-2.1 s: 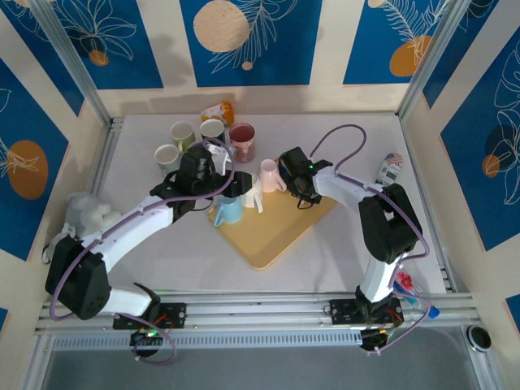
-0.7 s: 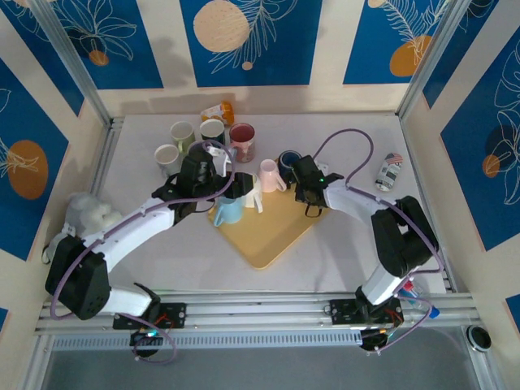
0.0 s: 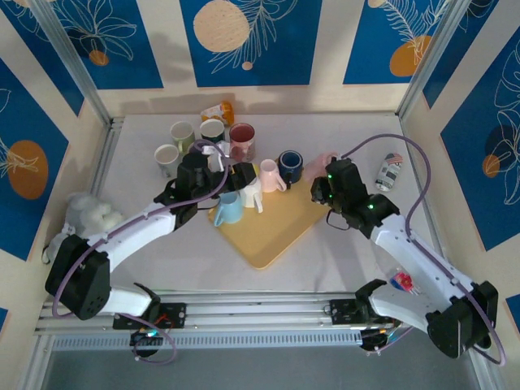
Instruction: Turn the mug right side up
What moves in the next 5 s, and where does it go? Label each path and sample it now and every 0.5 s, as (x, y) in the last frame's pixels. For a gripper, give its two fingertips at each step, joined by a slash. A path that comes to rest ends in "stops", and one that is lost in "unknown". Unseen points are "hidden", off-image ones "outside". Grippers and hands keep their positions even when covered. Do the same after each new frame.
pink faceted mug: (321, 168) (308, 156) (301, 145) (299, 135) (295, 134) (289, 138) (289, 138) (291, 142) (286, 138) (284, 128) (284, 125)
robot's left gripper: (251, 172)/(258, 169) (262, 164)/(264, 160) (268, 165)/(268, 160) (273, 167)/(270, 161) (278, 167)/(273, 161) (280, 163)/(275, 158) (278, 161)/(274, 157) (279, 164)/(277, 160) (275, 159)/(274, 156) (271, 148)/(270, 146) (266, 143)/(266, 142)
robot's right gripper: (317, 184)/(322, 185) (304, 176)/(308, 177) (297, 161)/(300, 162) (295, 148)/(297, 150) (289, 147)/(290, 149) (283, 153)/(284, 154) (281, 153)/(282, 155) (283, 159)/(284, 160) (278, 155)/(279, 155) (276, 146)/(276, 147) (273, 144)/(276, 147)

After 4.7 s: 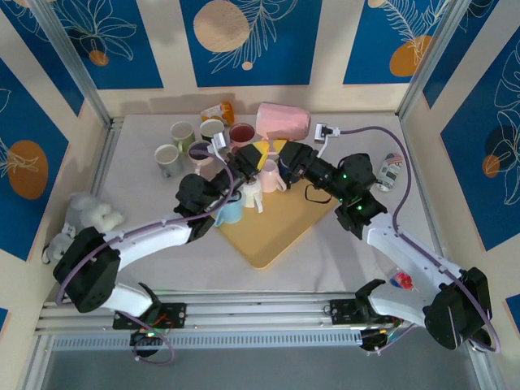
pink faceted mug: (283, 124) (286, 126) (282, 125) (278, 127) (268, 136) (232, 146) (189, 154) (150, 159) (138, 173) stops
robot's left gripper: (268, 145)/(267, 144) (267, 144)/(267, 143) (267, 146)/(267, 146) (268, 147)/(268, 147) (259, 156)/(260, 157) (226, 160)/(229, 162) (181, 170)/(186, 172) (146, 175)/(151, 175) (138, 187)/(142, 186) (134, 182)/(138, 181) (138, 182)/(142, 182)
robot's right gripper: (274, 143)/(275, 144) (274, 145)/(277, 148) (274, 145)/(275, 146) (271, 147)/(271, 148) (271, 158)/(276, 160) (285, 172)/(297, 172) (285, 175)/(298, 175) (281, 173)/(296, 174) (282, 175)/(296, 176) (276, 182)/(289, 182) (272, 181)/(285, 181)

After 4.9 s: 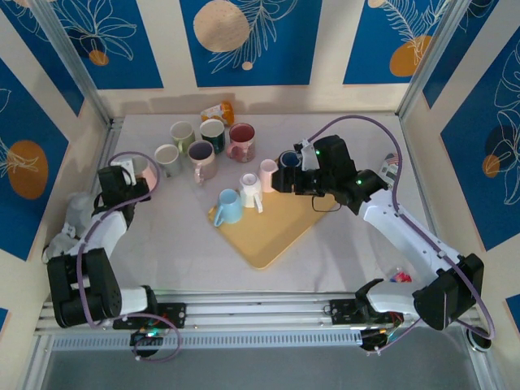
robot's left gripper: (138, 183)/(141, 182) (139, 185)/(142, 184) (126, 177)/(143, 175) (141, 175)/(157, 171) (181, 194)/(195, 191) (199, 192)/(212, 188) (203, 193)/(217, 189) (207, 193)/(221, 190) (209, 191)/(223, 188) (212, 190)/(225, 187) (214, 189)/(227, 186)
robot's right gripper: (272, 181)/(285, 181) (272, 181)/(285, 182) (272, 182)/(286, 182) (285, 184)/(300, 189) (281, 190)/(294, 186) (273, 182)/(283, 177) (273, 177)/(283, 171) (273, 179)/(282, 172) (271, 185)/(279, 179) stops

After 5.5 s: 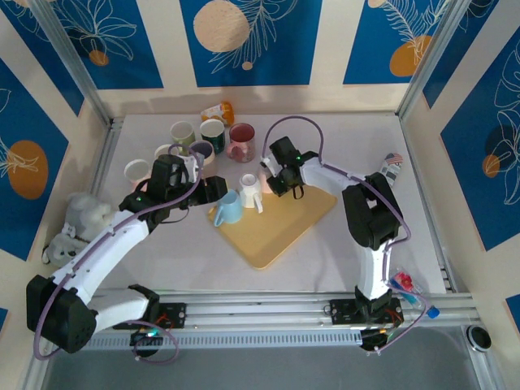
pale pink mug: (271, 176) (264, 163) (255, 145) (241, 136) (231, 133) (228, 133) (226, 134) (223, 140) (221, 147) (195, 158) (173, 170)
robot's left gripper: (214, 189)/(227, 186) (217, 184)/(229, 181) (218, 175)/(224, 170) (220, 166)/(219, 160) (220, 162)/(218, 156) (225, 156)/(224, 152) (221, 154)/(221, 154) (216, 163)/(216, 163) (213, 167)/(214, 166) (188, 176)/(191, 176) (170, 189)/(172, 189)
robot's right gripper: (275, 187)/(278, 185) (272, 174)/(276, 172) (261, 161)/(264, 160) (241, 155)/(243, 154) (229, 151)/(231, 151) (225, 154)/(227, 154) (223, 153)/(224, 153) (222, 163)/(228, 163) (239, 162)/(247, 160) (255, 172)/(268, 170) (267, 179)/(282, 178)

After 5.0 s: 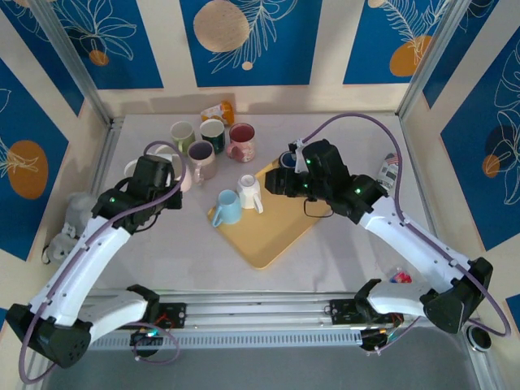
pale pink mug: (173, 170) (160, 184) (163, 187) stops
robot's left gripper: (170, 188)/(172, 189) (157, 198)/(159, 198) (161, 199)/(163, 199) (163, 200)/(165, 200) (157, 200)/(173, 199) (164, 190)/(184, 191) (184, 194)/(200, 194) (186, 191)/(201, 190) (189, 191)/(203, 188) stops
robot's right gripper: (267, 178)/(282, 178) (270, 183)/(285, 183) (270, 183)/(285, 184) (270, 183)/(285, 184) (269, 184)/(285, 185) (265, 201)/(279, 198) (253, 205)/(265, 202) (255, 203)/(263, 200) (253, 201)/(260, 198) (255, 202)/(259, 200) (258, 200)/(261, 198)

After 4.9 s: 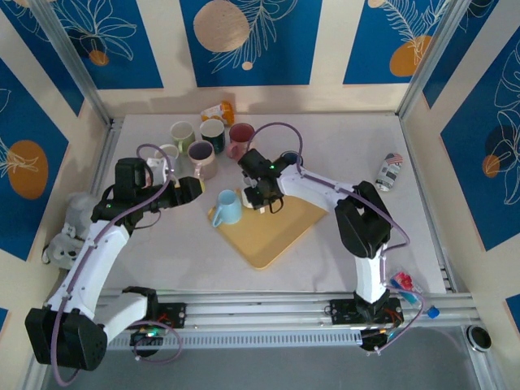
white mug: (253, 192) (252, 176) (246, 162) (235, 151) (229, 141) (225, 138) (226, 142) (215, 160) (197, 183) (193, 187) (191, 191)
robot's left gripper: (190, 190)/(203, 186) (196, 187)/(205, 180) (205, 181)/(208, 173) (222, 178)/(221, 169) (225, 172)/(222, 164) (221, 158)/(219, 156) (220, 161)/(219, 159) (200, 173)/(203, 172) (188, 191)/(192, 192) (183, 194)/(187, 195) (184, 196)/(188, 197)
robot's right gripper: (257, 201)/(261, 200) (261, 189)/(265, 187) (246, 174)/(249, 174) (234, 171)/(237, 171) (226, 159)/(228, 159) (221, 155)/(223, 155) (222, 162)/(232, 165) (253, 178)/(269, 177) (270, 189)/(287, 188) (271, 189)/(288, 189) (268, 193)/(285, 193)

